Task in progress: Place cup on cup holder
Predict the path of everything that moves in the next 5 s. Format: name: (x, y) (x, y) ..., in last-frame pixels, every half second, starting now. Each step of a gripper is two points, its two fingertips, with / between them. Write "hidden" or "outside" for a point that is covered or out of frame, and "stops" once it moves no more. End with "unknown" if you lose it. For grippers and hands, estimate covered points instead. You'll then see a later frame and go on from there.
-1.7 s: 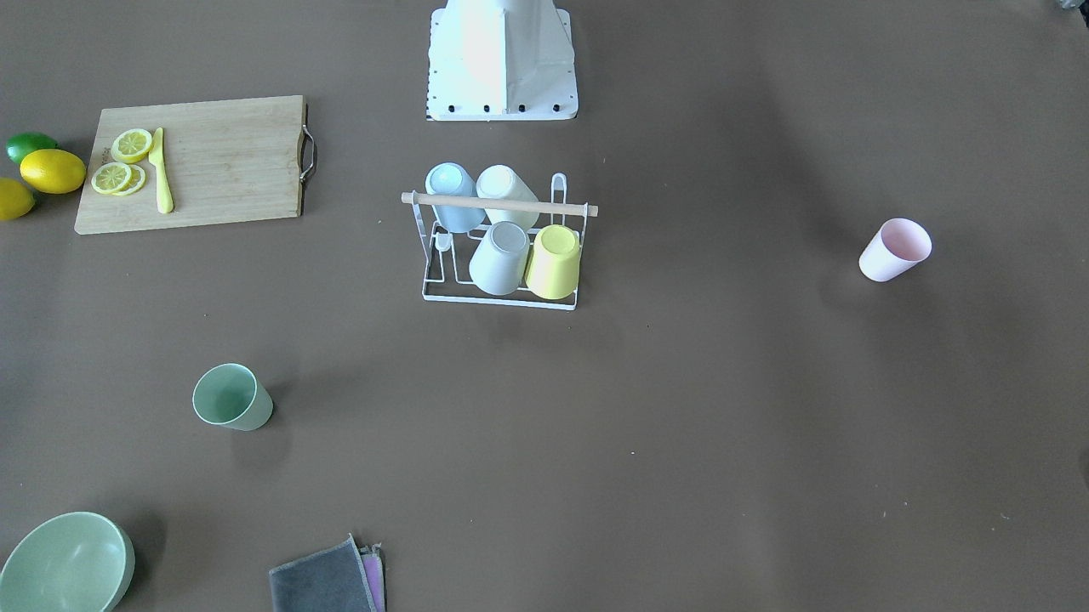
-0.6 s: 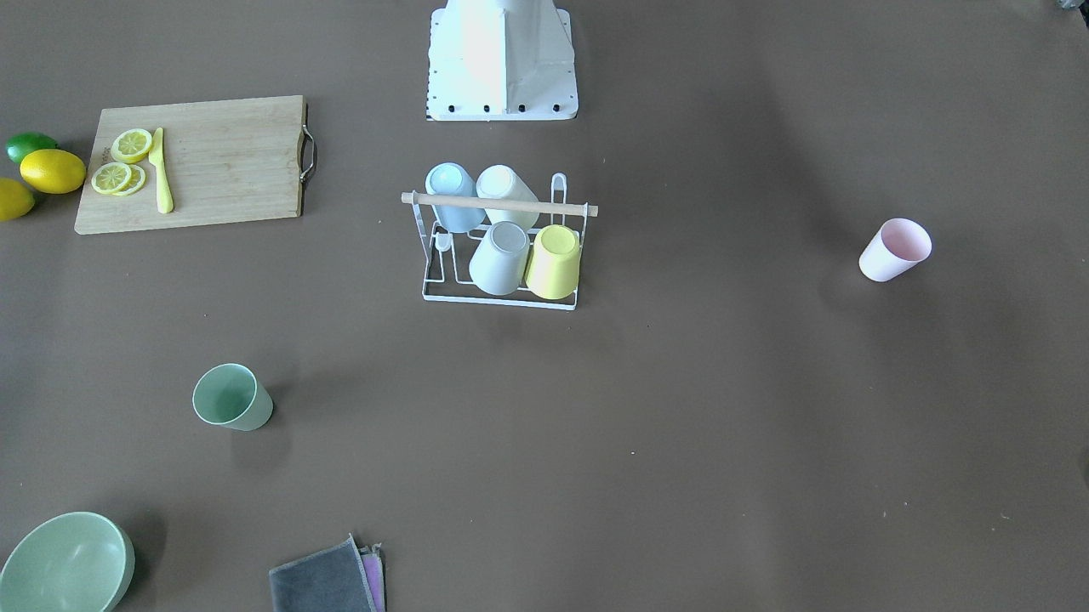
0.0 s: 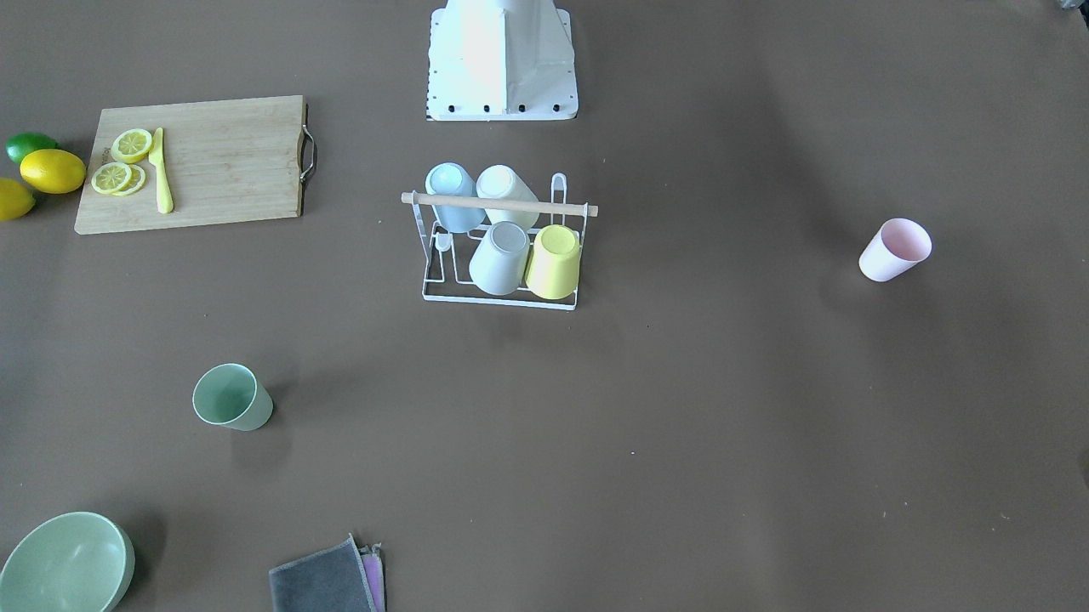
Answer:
robot's left gripper: outside outside outside outside outside outside outside outside/(1042, 240) (1086, 279)/(1021, 267) (1007, 292)/(940, 278) (950, 279)/(886, 258)
robot's right gripper: outside outside outside outside outside outside outside outside (49, 278)/outside (146, 335)/(65, 362) (194, 412)/(110, 437)

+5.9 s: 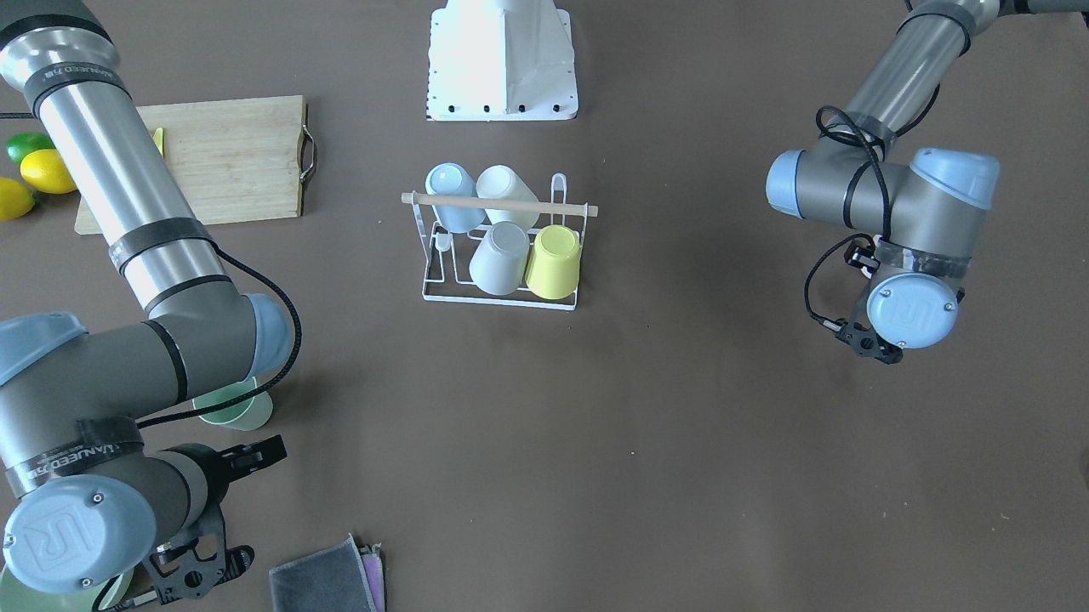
green cup: (231, 396) (231, 396) hidden hidden hidden hidden hidden hidden hidden hidden (285, 423)
pink cup: hidden (895, 250) (895, 250) (895, 250) (897, 246) (901, 237) (876, 221) (812, 198) (749, 172) (696, 139) (649, 115)
robot's left gripper: (929, 279)/(871, 252) (910, 281)/(861, 247) (910, 275)/(864, 239) (913, 264)/(869, 229) (917, 260)/(882, 228) (932, 251)/(897, 225) (887, 221)/(844, 205) (833, 207)/(787, 191) (762, 189)/(717, 165) (696, 153)/(652, 127) (671, 128)/(626, 108)
robot's right gripper: (267, 449)/(193, 475) (297, 419)/(229, 440) (287, 416)/(221, 440) (272, 418)/(205, 445) (273, 412)/(206, 438) (278, 405)/(213, 429) (284, 397)/(220, 418) (276, 396)/(231, 410) (268, 408)/(220, 422) (289, 450)/(237, 473) (340, 435)/(288, 464)

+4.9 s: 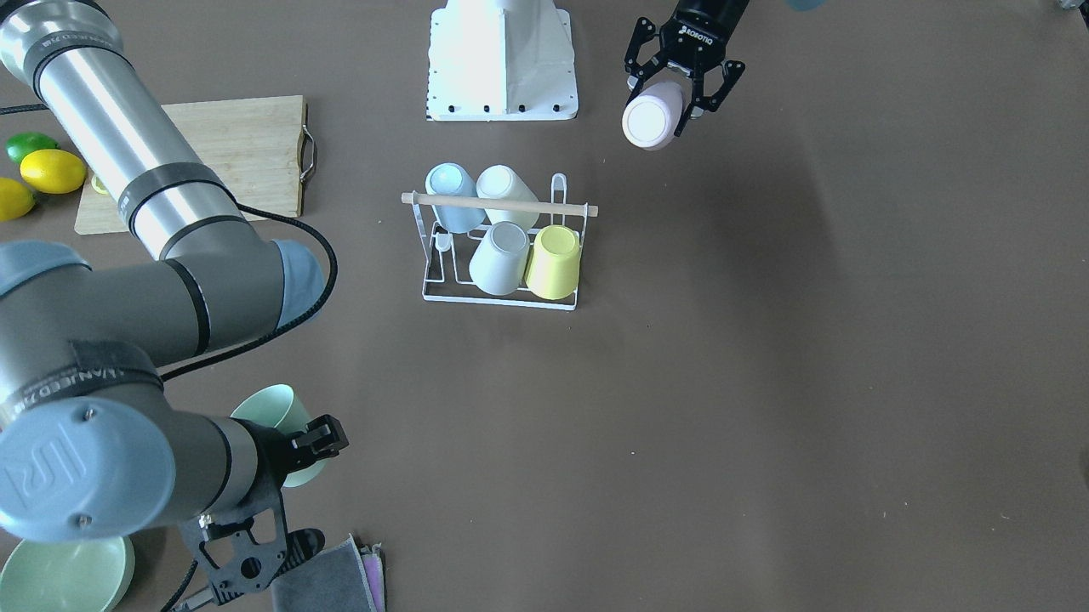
green cup: (279, 435) (305, 382) (331, 330) (365, 286) (409, 252) (453, 218) (467, 211) (469, 217) (471, 222) (462, 229) (451, 235)
pink cup: (655, 114) (629, 119) (602, 125) (585, 134) (579, 148) (572, 162) (568, 169) (566, 173) (563, 176) (563, 184) (562, 192)
robot's left gripper: (675, 132)/(630, 111) (658, 126)/(612, 110) (625, 132)/(579, 116) (602, 150)/(555, 136) (596, 165)/(548, 152) (596, 176)/(549, 163) (587, 185)/(541, 173) (585, 188)/(539, 176) (597, 188)/(533, 172) (602, 176)/(534, 158) (675, 199)/(597, 169)
robot's right gripper: (331, 449)/(278, 476) (344, 403)/(293, 438) (372, 345)/(325, 392) (410, 262)/(376, 313) (487, 198)/(459, 247) (491, 185)/(467, 231) (512, 205)/(488, 249) (511, 210)/(488, 253) (492, 207)/(469, 250) (483, 204)/(460, 247) (478, 198)/(456, 241)

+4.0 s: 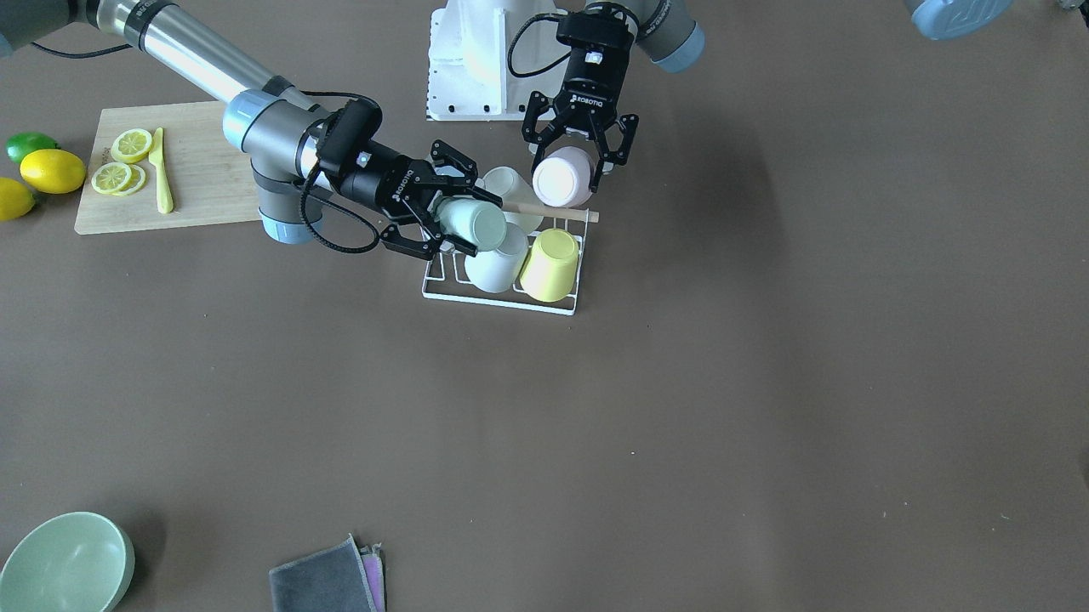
green cup: (471, 223) (461, 229) (450, 236) (440, 243) stops
pink cup: (563, 177) (563, 185) (562, 192) stops
robot's left gripper: (597, 188)/(533, 172) (604, 173)/(536, 155) (689, 208)/(611, 178) (891, 288)/(810, 270) (1076, 299)/(1008, 309) outside outside outside outside stops
robot's right gripper: (490, 207)/(467, 250) (483, 204)/(460, 246) (479, 197)/(457, 240) (481, 173)/(451, 236) (480, 179)/(445, 243) (467, 226)/(408, 289) (412, 295)/(339, 340) (273, 334)/(181, 354) (117, 326)/(26, 326) (39, 284)/outside outside

